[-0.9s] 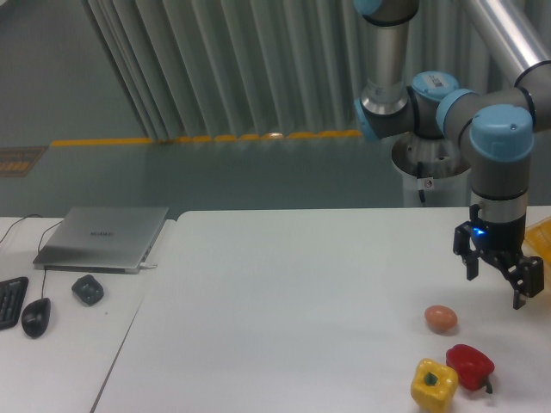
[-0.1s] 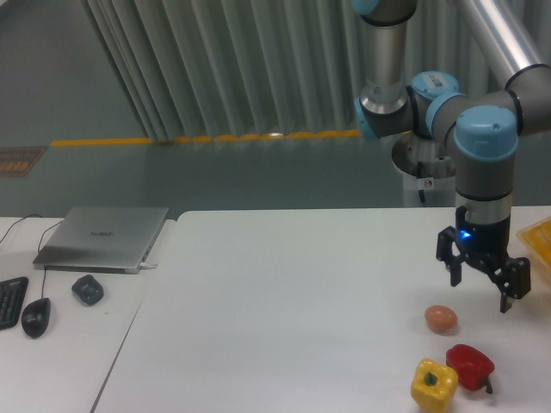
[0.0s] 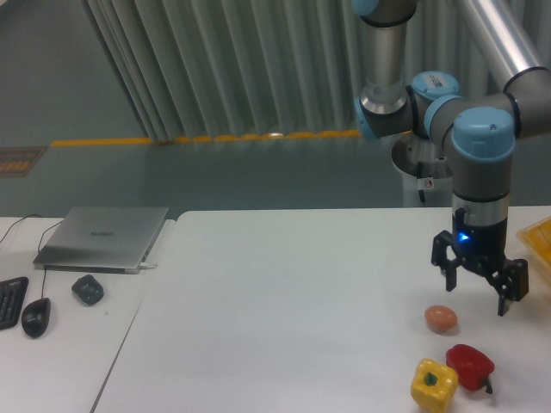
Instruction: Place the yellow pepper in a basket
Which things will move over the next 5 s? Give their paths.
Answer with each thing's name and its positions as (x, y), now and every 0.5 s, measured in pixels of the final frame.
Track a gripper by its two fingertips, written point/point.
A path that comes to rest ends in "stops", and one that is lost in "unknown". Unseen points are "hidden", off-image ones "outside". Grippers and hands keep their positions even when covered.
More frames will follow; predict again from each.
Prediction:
yellow bell pepper: (434, 385) (434, 385) (434, 385) (434, 385) (434, 385) (432, 384) (444, 363) (476, 319) (508, 275) hidden hidden
gripper: (504, 310)/(455, 288) (499, 326)/(444, 311) (489, 355)/(432, 348) (467, 373)/(414, 361) (466, 378)/(413, 365) (460, 379)/(411, 368) (452, 365)/(422, 359) (487, 318)/(460, 307) (522, 280)/(499, 264) outside/(549, 229) outside

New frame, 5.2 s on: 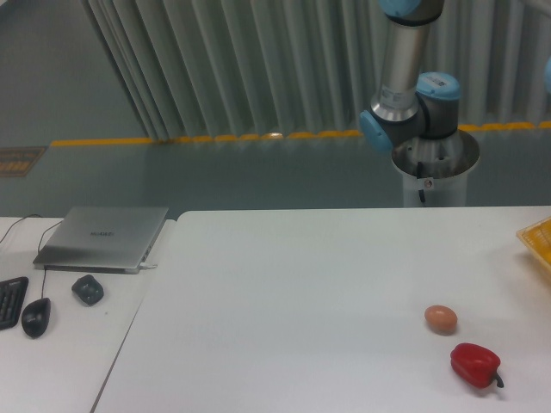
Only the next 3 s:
gripper: outside outside outside outside outside (542, 282)/(502, 251) (544, 298)/(504, 264)

